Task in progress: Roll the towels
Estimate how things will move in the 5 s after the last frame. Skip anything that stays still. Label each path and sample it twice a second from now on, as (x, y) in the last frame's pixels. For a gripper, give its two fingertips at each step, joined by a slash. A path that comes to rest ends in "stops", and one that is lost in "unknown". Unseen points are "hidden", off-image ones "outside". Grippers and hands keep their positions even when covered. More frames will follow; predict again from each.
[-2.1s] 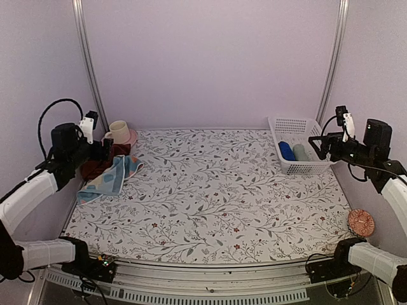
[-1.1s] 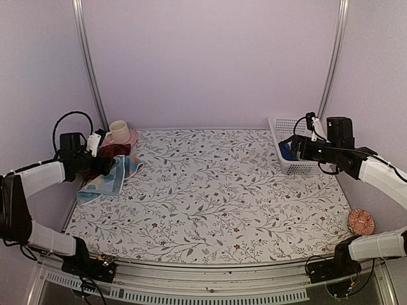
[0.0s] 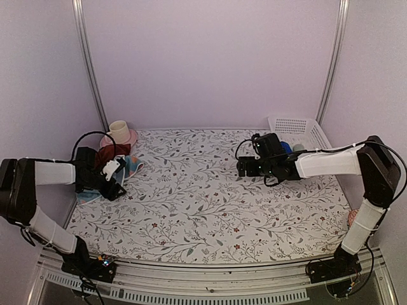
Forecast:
blue and orange polka-dot towel: (111, 179) (111, 179) (111, 179) (111, 179) (111, 179) (111, 179) (111, 178) (115, 178) (117, 184) stops
white plastic basket: (301, 146) (301, 145) (303, 144) (305, 143) (307, 142) (309, 141) stops
dark blue rolled towel: (287, 152) hidden hidden hidden hidden hidden (303, 146) hidden hidden (303, 146) (303, 146)
pale green rolled towel: (301, 153) hidden hidden hidden hidden hidden hidden hidden hidden (313, 147) (313, 147)
robot's left gripper: (116, 182)/(125, 192) (117, 184)/(126, 194) (117, 184)/(126, 194) (117, 184)/(126, 194) (117, 185)/(126, 196) (114, 193)/(119, 199) (116, 193)/(116, 193) (120, 155)/(120, 155) (130, 162)/(132, 168) (137, 180)/(142, 188) (139, 186)/(145, 194)
robot's right gripper: (238, 165)/(261, 165) (255, 160)/(277, 163) (264, 154)/(285, 158) (262, 141)/(282, 144) (266, 141)/(285, 144) (244, 146)/(265, 144) (240, 139)/(261, 136) (212, 151)/(231, 140) (196, 148)/(213, 132) (203, 154)/(221, 139) (208, 152)/(226, 139)

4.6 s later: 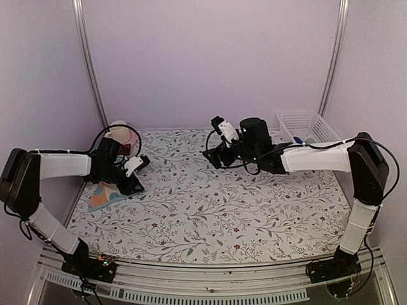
blue and orange polka-dot towel: (116, 187) (116, 187) (115, 187) (116, 186) (128, 173) (125, 171) (130, 169) (132, 171) (147, 171) (180, 162) (192, 170)
dark red-brown towel: (104, 162) (104, 162) (104, 162) (103, 162) (102, 165) (102, 165) (102, 165) (102, 165) (103, 166) (107, 167) (112, 166)
robot's left gripper: (138, 182)/(143, 189) (139, 187)/(145, 194) (143, 188)/(143, 188) (143, 176)/(143, 176) (111, 139)/(111, 139) (112, 131)/(112, 131) (123, 128)/(123, 128) (128, 131)/(128, 131) (136, 141)/(136, 142) (129, 143)/(142, 153) (122, 159)/(135, 169)
robot's right gripper: (204, 153)/(222, 139) (208, 152)/(226, 139) (208, 152)/(226, 139) (203, 155)/(220, 141) (186, 165)/(197, 144) (159, 174)/(167, 149) (133, 178)/(147, 155) (134, 180)/(147, 162) (149, 171)/(149, 171) (208, 136)/(209, 136) (248, 150)/(248, 150)

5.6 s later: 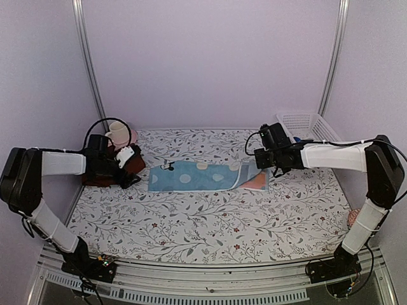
robot's left gripper: (129, 163)/(140, 180) (137, 179)/(139, 198) (147, 180)/(146, 194) (152, 182)/(150, 190) (153, 181)/(152, 188) (153, 177)/(152, 190) (151, 175)/(153, 189) (151, 174)/(155, 187) (150, 176)/(153, 184) (154, 182)/(154, 182) (155, 171)/(155, 171)
robot's right gripper: (258, 157)/(275, 153) (249, 165)/(267, 159) (243, 168)/(260, 162) (241, 164)/(258, 159) (241, 166)/(258, 160) (240, 165)/(257, 160) (240, 165)/(257, 160) (240, 165)/(257, 159) (240, 165)/(257, 160) (238, 166)/(255, 160) (223, 177)/(238, 162)

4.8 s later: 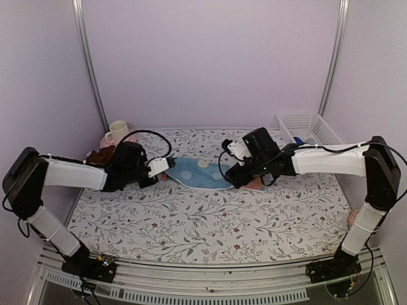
robot's left gripper: (158, 169)/(158, 169) (148, 188)/(148, 188) (149, 187)/(149, 187) (149, 189)/(149, 189) (150, 190)/(150, 190) (150, 192)/(150, 192) (150, 193)/(150, 193) stops
robot's right gripper: (226, 178)/(241, 165) (225, 155)/(240, 144) (233, 167)/(242, 158) (233, 167)/(241, 158) (235, 169)/(238, 164) (234, 171)/(239, 164) (234, 164)/(237, 159) (234, 165)/(238, 159) (234, 167)/(238, 162) (236, 166)/(236, 166) (236, 167)/(240, 162)

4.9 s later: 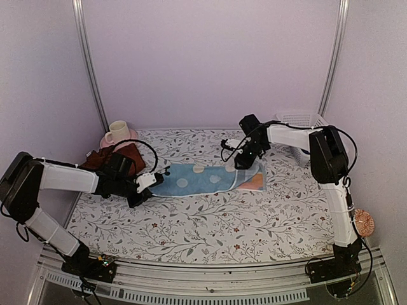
blue and orange polka-dot towel: (208, 179) (208, 179) (208, 178) (209, 178) (209, 169) (195, 166) (204, 174) (208, 173) (209, 172) (209, 175) (210, 179)
robot's left gripper: (151, 196)/(151, 196) (151, 196)/(151, 196) (151, 197)/(151, 197) (151, 196)/(151, 196) (145, 160)/(145, 160) (124, 135)/(124, 135) (130, 144)/(130, 144) (151, 158)/(151, 158) (149, 151)/(149, 151) (147, 160)/(147, 160) (147, 171)/(147, 171)
robot's right gripper: (236, 168)/(240, 162) (237, 167)/(240, 161) (236, 170)/(239, 166) (238, 166)/(238, 165) (247, 138)/(247, 137) (251, 136)/(251, 136) (265, 137)/(265, 137) (260, 138)/(261, 138) (258, 141)/(258, 141) (257, 146)/(258, 146) (259, 156)/(259, 156)

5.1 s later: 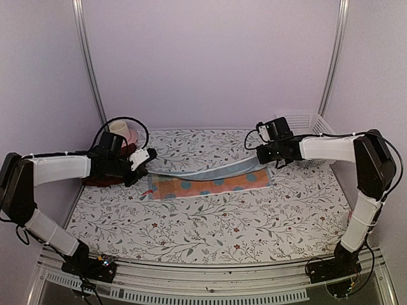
robot's left gripper: (147, 173)/(147, 173) (148, 185)/(148, 185) (149, 193)/(149, 193) (148, 193)/(150, 206) (145, 173)/(150, 186) (149, 173)/(151, 177) (149, 180)/(152, 184) (148, 180)/(151, 185) (143, 167)/(152, 180) (127, 166)/(138, 181) (125, 171)/(136, 185)
robot's right gripper: (261, 153)/(262, 153) (264, 161)/(265, 161) (263, 167)/(266, 166) (257, 173)/(271, 168) (260, 163)/(277, 158) (261, 161)/(262, 161) (264, 166)/(265, 166) (263, 163)/(265, 163) (261, 165)/(273, 164) (266, 180)/(279, 181) (260, 178)/(269, 179)

